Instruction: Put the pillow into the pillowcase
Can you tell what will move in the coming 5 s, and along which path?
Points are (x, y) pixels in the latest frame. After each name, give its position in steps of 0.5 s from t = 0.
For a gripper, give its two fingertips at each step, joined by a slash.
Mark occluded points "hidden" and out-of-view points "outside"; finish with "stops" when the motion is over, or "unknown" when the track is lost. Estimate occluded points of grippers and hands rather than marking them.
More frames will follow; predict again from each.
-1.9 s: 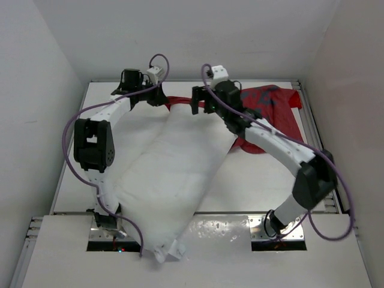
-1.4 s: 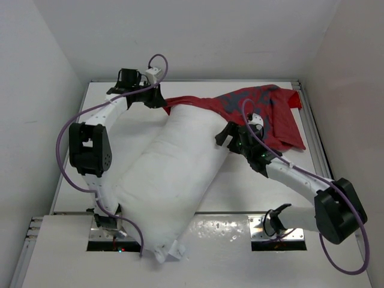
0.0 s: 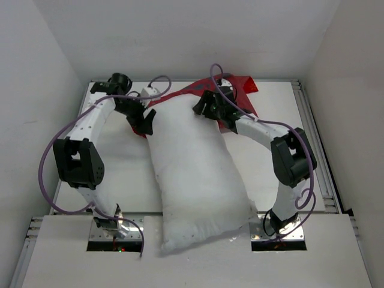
white pillow: (197, 173) (196, 172) (196, 172) (197, 172) (200, 171) (204, 170) (205, 168) (205, 168) (205, 168) (206, 167) (220, 150)
red patterned pillowcase: (207, 103) (207, 103) (207, 103) (207, 103) (207, 101) (207, 99) (206, 99) (208, 99) (209, 99) (209, 99) (206, 95)
robot's left gripper: (145, 122)/(153, 133) (173, 82)/(181, 94) (186, 91)/(187, 92) (188, 91)/(188, 91) (189, 100)/(190, 100) (178, 113)/(179, 118) (141, 85)/(146, 89) (132, 91)/(147, 95) (145, 102)/(151, 103) (144, 105)/(145, 105) (148, 103)/(148, 104)
robot's right gripper: (195, 109)/(205, 112) (200, 112)/(213, 114) (201, 117)/(214, 119) (202, 119)/(203, 119) (197, 113)/(197, 113) (211, 108)/(215, 110) (222, 101)/(233, 104) (180, 106)/(200, 99) (163, 128)/(179, 115) (175, 121)/(175, 121) (195, 98)/(196, 98)

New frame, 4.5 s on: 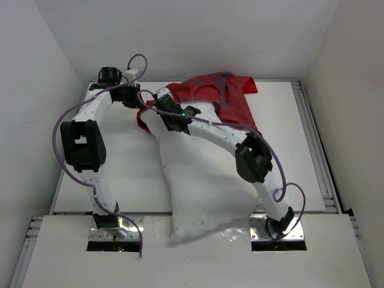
white pillow: (205, 169) (219, 150) (219, 152) (216, 154) (216, 154) (206, 148) (203, 136) (219, 126) (210, 134) (212, 141) (214, 143)
red patterned pillowcase: (209, 99) (206, 95) (204, 95) (198, 96) (196, 97) (188, 92) (176, 93) (160, 107) (156, 109) (165, 107) (167, 104)
robot's left gripper: (145, 106)/(146, 106) (147, 101)/(147, 102) (163, 126)/(164, 127) (160, 93)/(163, 97) (180, 88)/(189, 98) (189, 91)/(190, 92) (172, 83)/(172, 84) (169, 126)/(170, 127) (168, 112)/(168, 112) (188, 97)/(189, 98) (147, 96)/(159, 106)
robot's right gripper: (174, 121)/(174, 121) (196, 98)/(196, 98) (186, 108)/(188, 108) (207, 99)/(211, 99) (223, 114)/(241, 115) (210, 122)/(210, 122) (201, 88)/(202, 88) (197, 99)/(198, 99) (183, 109)/(184, 109) (205, 100)/(208, 102) (220, 103)/(222, 102)

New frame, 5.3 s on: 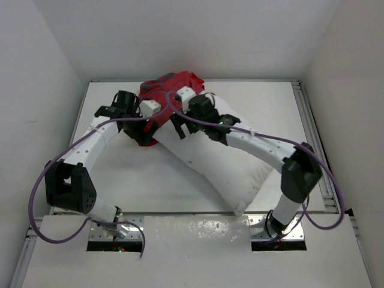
white pillow: (214, 143) (213, 143) (207, 137) (198, 115) (216, 118) (217, 126) (215, 132) (213, 131) (202, 134) (175, 149) (179, 150)
red patterned pillowcase: (168, 102) (170, 101) (175, 89) (176, 56) (171, 89) (161, 113) (154, 122) (153, 123) (151, 119) (148, 104) (153, 105)
robot's left gripper: (134, 129)/(149, 142) (133, 137)/(144, 143) (151, 118)/(152, 118) (178, 68)/(178, 70) (183, 129)/(183, 131) (174, 124)/(173, 144) (177, 96)/(188, 111) (184, 102)/(185, 102) (184, 97)/(184, 98) (190, 96)/(191, 97) (186, 98)/(186, 99)
robot's right gripper: (177, 128)/(194, 116) (175, 140)/(189, 127) (179, 122)/(179, 122) (193, 77)/(194, 77) (205, 95)/(206, 95) (188, 125)/(202, 125) (220, 99)/(235, 100) (250, 109)/(269, 115) (234, 123)/(234, 123) (201, 128)/(215, 122) (185, 128)/(199, 125)

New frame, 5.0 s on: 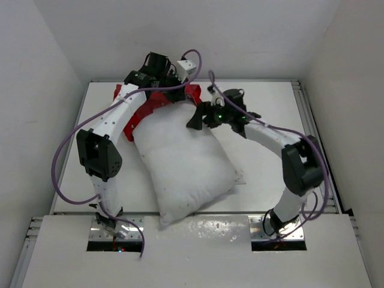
white pillow: (179, 150) (174, 148) (187, 105) (193, 140) (197, 139) (198, 138) (198, 138) (198, 137) (203, 107) (196, 120) (183, 132)
red patterned pillowcase: (152, 106) (155, 102) (165, 52) (170, 90) (171, 94) (172, 94) (172, 94) (172, 92) (163, 86) (157, 89) (143, 100)
robot's left gripper: (186, 98)/(186, 99) (189, 97)/(189, 98) (187, 69)/(188, 71) (188, 118)/(189, 119) (170, 98)/(181, 116) (128, 129)/(140, 138) (137, 126)/(146, 132) (150, 128)/(151, 129) (160, 110)/(161, 111) (168, 114)/(168, 116) (167, 117)/(167, 136)
robot's right gripper: (187, 124)/(201, 121) (181, 121)/(181, 121) (192, 69)/(193, 69) (202, 119)/(203, 119) (214, 103)/(231, 111) (199, 92)/(219, 90) (165, 141)/(183, 131) (171, 134)/(172, 134) (187, 72)/(187, 72) (177, 90)/(177, 90) (163, 111)/(176, 109)

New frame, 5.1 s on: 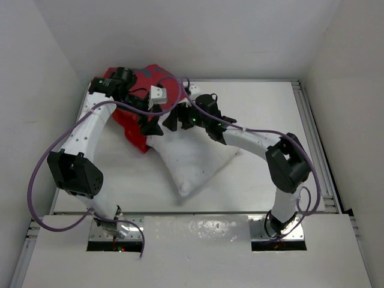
white pillow: (181, 133) (181, 133) (181, 133) (181, 133) (178, 133) (167, 134) (172, 141) (149, 156) (149, 156) (148, 156) (161, 155)
red patterned pillowcase: (140, 102) (139, 102) (138, 102) (138, 102) (139, 99) (141, 91) (132, 108) (120, 108) (120, 108) (116, 108) (133, 108)
robot's left gripper: (164, 114)/(164, 134) (137, 121)/(137, 139) (136, 118)/(130, 140) (142, 124)/(137, 138) (150, 119)/(149, 120) (166, 94)/(166, 96) (147, 141)/(147, 143) (132, 158)/(131, 160) (128, 158)/(127, 159) (125, 158)/(125, 159) (111, 117)/(112, 118)
robot's right gripper: (164, 122)/(178, 118) (207, 110)/(222, 110) (210, 114)/(223, 116) (219, 120)/(231, 124) (216, 135)/(227, 138) (194, 113)/(194, 113) (166, 120)/(166, 120) (181, 147)/(192, 138) (178, 108)/(185, 112) (155, 125)/(157, 128) (194, 118)/(194, 118)

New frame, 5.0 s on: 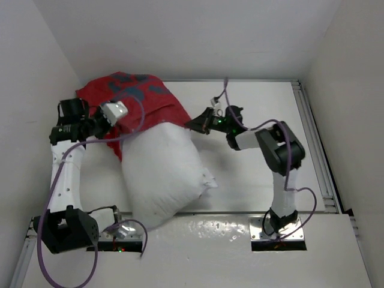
white pillow: (160, 156) (181, 133) (201, 111) (214, 96) (204, 99) (203, 95) (211, 89) (217, 109) (201, 153) (209, 154) (209, 154)
red patterned pillowcase: (132, 109) (154, 92) (175, 75) (191, 63) (190, 66) (203, 107) (198, 109) (187, 104) (187, 99) (190, 104) (188, 106)
robot's left gripper: (113, 125)/(114, 126) (121, 97)/(122, 98) (124, 41)/(125, 42) (140, 62)/(141, 62) (121, 35)/(122, 36) (146, 90)/(147, 90) (149, 101)/(150, 101) (154, 109)/(154, 109) (142, 120)/(143, 120) (153, 104)/(156, 122) (185, 90)/(190, 109)
robot's right gripper: (185, 124)/(185, 124) (225, 94)/(225, 94) (256, 31)/(256, 31) (254, 37)/(254, 37) (276, 25)/(276, 25) (237, 81)/(238, 82) (234, 83)/(234, 83) (237, 98)/(237, 99) (249, 99)/(263, 112) (230, 120)/(247, 120) (220, 132)/(237, 131)

